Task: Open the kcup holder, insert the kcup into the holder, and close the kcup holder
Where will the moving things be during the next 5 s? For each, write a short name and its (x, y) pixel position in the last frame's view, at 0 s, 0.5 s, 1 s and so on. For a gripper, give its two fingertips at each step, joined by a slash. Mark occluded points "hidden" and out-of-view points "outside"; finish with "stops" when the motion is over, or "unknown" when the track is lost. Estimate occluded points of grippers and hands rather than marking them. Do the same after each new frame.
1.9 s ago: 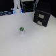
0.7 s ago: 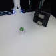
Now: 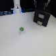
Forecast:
robot gripper: (36, 7)/(44, 9) (38, 10)/(46, 12) (39, 12)/(46, 15) (39, 15)/(45, 17) (38, 16)/(44, 19) (37, 17)/(44, 20) (38, 18)/(43, 20) (38, 18)/(43, 20) (38, 18)/(43, 20) (38, 18)/(43, 20) (38, 19)/(43, 20)

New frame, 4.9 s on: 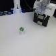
black k-cup holder drawer with gray handle: (42, 16) (42, 16) (42, 17) (41, 18) (41, 19) (41, 19) (41, 19) (41, 19) (41, 19) (41, 19) (41, 20)
robot gripper: (38, 18)/(43, 20) (38, 19)/(43, 21) (37, 21)/(43, 23) (36, 23)/(43, 26) (35, 25)/(42, 28) (33, 26)/(41, 32) (34, 25)/(42, 31) (35, 25)/(43, 29) (35, 24)/(44, 28) (36, 25)/(43, 27) (35, 26)/(42, 28)

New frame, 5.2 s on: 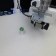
robot gripper: (35, 27)/(42, 29) (34, 26)/(43, 30) (33, 23)/(42, 28) (31, 21)/(39, 27) (28, 21)/(34, 28) (26, 21)/(28, 29) (23, 23)/(25, 32) (22, 26)/(23, 34) (22, 27)/(23, 36) (22, 28)/(22, 37) (22, 30)/(22, 36)

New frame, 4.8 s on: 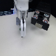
white k-cup with green lid: (22, 31) (22, 31) (22, 31) (26, 23) (30, 16) (34, 12) (38, 10) (40, 11) (41, 13) (41, 13) (41, 14)
robot gripper: (22, 29)/(22, 37) (22, 31)/(22, 34) (22, 30)/(22, 34) (26, 21)/(27, 25) (30, 13)/(32, 17) (34, 9)/(37, 13) (37, 8)/(41, 11) (39, 9)/(43, 11) (39, 11)/(43, 13) (40, 11)/(43, 14) (40, 11)/(44, 14)

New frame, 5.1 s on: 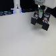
white k-cup with green lid: (41, 14) (41, 14) (41, 15) (41, 16) (41, 17) (41, 17) (41, 17) (41, 17) (41, 17) hidden hidden
robot gripper: (40, 12)/(44, 14) (40, 12)/(44, 14) (40, 13)/(44, 15) (40, 13)/(44, 16) (40, 14)/(44, 17) (39, 14)/(45, 17) (39, 13)/(47, 16) (38, 12)/(47, 14) (36, 14)/(45, 17) (35, 18)/(45, 21) (35, 21)/(44, 25)

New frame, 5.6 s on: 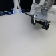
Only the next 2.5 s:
black k-cup holder drawer with gray handle: (41, 20) (41, 19) (42, 18) (42, 17) (42, 16) (42, 15)
robot gripper: (35, 25)/(44, 28) (36, 25)/(44, 27) (37, 24)/(45, 24) (39, 21)/(46, 22) (40, 19)/(47, 19) (41, 17)/(47, 17)

